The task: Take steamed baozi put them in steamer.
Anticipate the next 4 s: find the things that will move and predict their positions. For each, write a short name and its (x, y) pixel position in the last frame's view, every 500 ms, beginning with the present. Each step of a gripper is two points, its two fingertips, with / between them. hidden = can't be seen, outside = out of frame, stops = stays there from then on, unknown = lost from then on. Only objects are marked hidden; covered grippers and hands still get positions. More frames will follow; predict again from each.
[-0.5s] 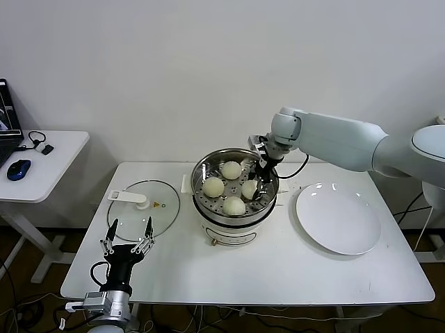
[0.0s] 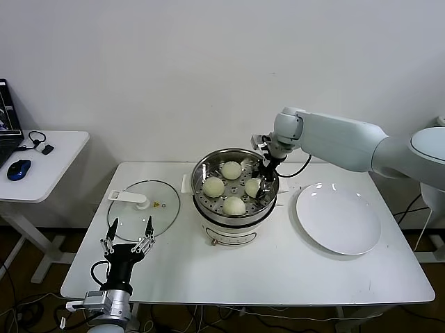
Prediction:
right gripper: (258, 197)/(253, 176) (258, 192)/(253, 171) (259, 188)/(253, 166) (260, 178)/(259, 155) (264, 166)/(268, 140) (274, 158)/(294, 139) (312, 196)/(339, 186) (318, 225)/(345, 220) (314, 235)/(341, 230)

